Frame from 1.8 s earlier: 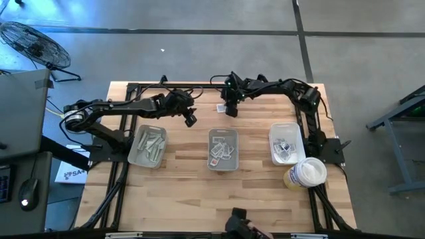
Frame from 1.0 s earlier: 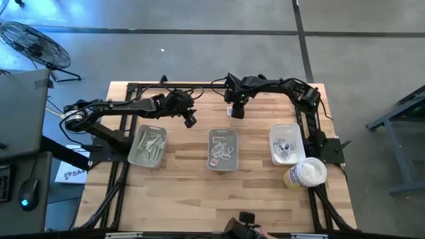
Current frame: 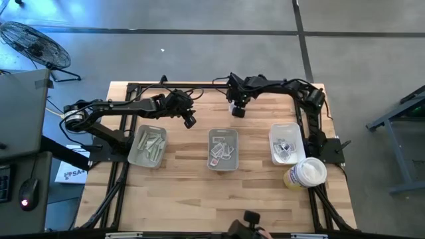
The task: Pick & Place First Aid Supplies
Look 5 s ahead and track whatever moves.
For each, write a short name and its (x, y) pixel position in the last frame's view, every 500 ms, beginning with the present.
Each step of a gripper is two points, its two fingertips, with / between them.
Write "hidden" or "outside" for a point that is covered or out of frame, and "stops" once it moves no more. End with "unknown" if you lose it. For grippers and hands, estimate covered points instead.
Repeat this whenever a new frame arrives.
small white packet: (233, 108) (238, 109) hidden hidden hidden hidden hidden hidden hidden (286, 143) (285, 142)
robot's left gripper: (193, 107)/(196, 111) (192, 108)/(194, 112) (194, 110)/(196, 114) (195, 114)/(197, 118) (194, 115)/(197, 119) (197, 115)/(200, 119) (199, 115)/(201, 119) (198, 116)/(200, 120) (197, 116)/(199, 120) (197, 109)/(200, 113) (195, 103)/(197, 107)
robot's right gripper: (238, 105)/(238, 105) (242, 106)/(242, 106) (252, 113)/(252, 113) (255, 124)/(255, 124) (273, 130)/(273, 130) (293, 143)/(293, 143) (287, 144)/(288, 141) (285, 143)/(286, 141) (281, 142)/(283, 139) (281, 140)/(283, 137) (267, 134)/(269, 131)

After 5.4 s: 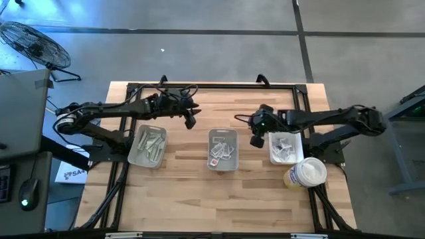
robot's left gripper: (199, 106)/(201, 110) (200, 104)/(202, 109) (198, 103)/(200, 107) (187, 103)/(189, 107) (179, 107)/(180, 112) (168, 107)/(169, 112) (170, 111)/(171, 116) (172, 118)/(172, 123) (172, 120)/(172, 125) (167, 121)/(168, 126) (167, 122)/(168, 127)
robot's right gripper: (249, 129)/(250, 126) (247, 128)/(248, 125) (252, 126)/(254, 123) (259, 128)/(259, 127) (271, 129)/(271, 129) (278, 122)/(278, 122) (280, 126)/(280, 126) (282, 127)/(282, 127) (282, 129)/(282, 129) (279, 132)/(279, 132) (266, 136)/(266, 136)

